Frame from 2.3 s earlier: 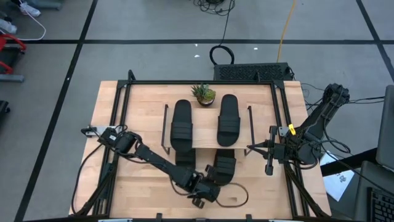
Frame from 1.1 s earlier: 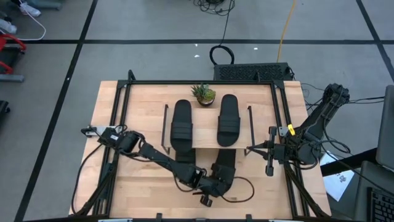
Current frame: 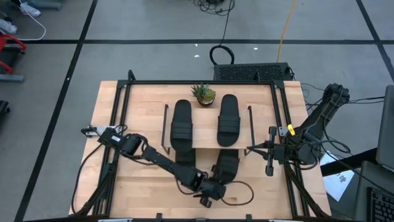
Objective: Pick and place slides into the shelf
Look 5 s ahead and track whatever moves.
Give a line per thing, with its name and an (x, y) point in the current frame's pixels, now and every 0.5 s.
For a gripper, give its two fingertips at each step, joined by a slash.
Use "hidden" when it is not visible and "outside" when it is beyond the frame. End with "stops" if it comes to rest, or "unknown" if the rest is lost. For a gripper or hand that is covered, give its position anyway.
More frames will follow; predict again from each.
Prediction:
black slide sandal: (227, 162) (230, 156) (231, 152) stops
robot's left gripper: (222, 186)/(222, 186) (230, 177)/(230, 177) (233, 171)/(233, 171) (234, 162)/(234, 162) (224, 183)/(224, 183) (192, 154)/(192, 154) (166, 128)/(166, 128) (161, 132)/(161, 137) (160, 133)/(160, 144) (159, 137)/(159, 139) (158, 136)/(158, 136)
robot's right gripper: (248, 148)/(248, 148) (248, 148)/(248, 148) (248, 148)/(248, 148) (248, 148)/(248, 148) (248, 149)/(248, 149) (257, 136)/(257, 136) (263, 131)/(263, 131) (262, 139)/(262, 131) (258, 140)/(259, 132) (259, 133)/(259, 133) (256, 133)/(256, 133)

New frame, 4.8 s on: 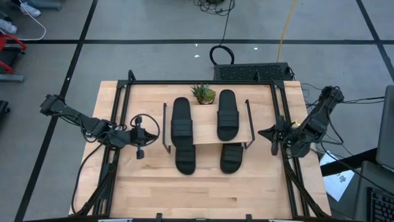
robot's left gripper: (159, 137)/(159, 137) (157, 133)/(157, 133) (165, 138)/(165, 138) (166, 142)/(166, 142) (169, 148)/(169, 148) (169, 146)/(169, 146) (167, 146)/(167, 146) (164, 146)/(164, 146) (164, 147)/(164, 147) (165, 147)/(165, 147) (161, 142)/(161, 142)
robot's right gripper: (258, 132)/(258, 132) (253, 134)/(253, 134) (250, 135)/(250, 135) (248, 140)/(248, 140) (247, 143)/(247, 143) (247, 143)/(247, 143) (248, 141)/(248, 141) (249, 138)/(249, 138) (250, 143)/(250, 143) (252, 143)/(252, 143) (255, 138)/(255, 138)

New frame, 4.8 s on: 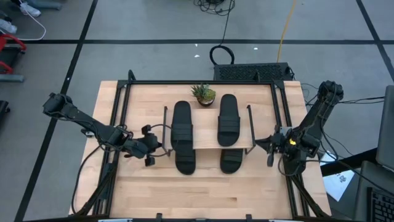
robot's left gripper: (164, 146)/(164, 146) (156, 134)/(156, 134) (146, 111)/(146, 111) (154, 115)/(154, 115) (160, 119)/(160, 119) (159, 114)/(159, 114) (165, 119)/(165, 119) (165, 119)/(165, 120) (164, 122)/(164, 122) (158, 113)/(158, 113) (151, 113)/(151, 113)
robot's right gripper: (254, 142)/(254, 142) (258, 130)/(258, 130) (265, 116)/(265, 116) (268, 122)/(268, 122) (268, 122)/(268, 122) (278, 113)/(278, 113) (263, 127)/(263, 127) (251, 126)/(251, 126) (245, 117)/(245, 117) (258, 121)/(258, 121) (253, 129)/(253, 129)

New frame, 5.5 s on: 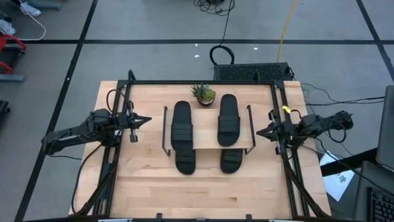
robot's left gripper: (152, 119)/(152, 119) (153, 120)/(153, 120) (155, 125)/(155, 125) (156, 126)/(156, 126) (156, 123)/(156, 123) stops
robot's right gripper: (257, 132)/(257, 132) (256, 135)/(256, 135) (254, 143)/(254, 143) stops

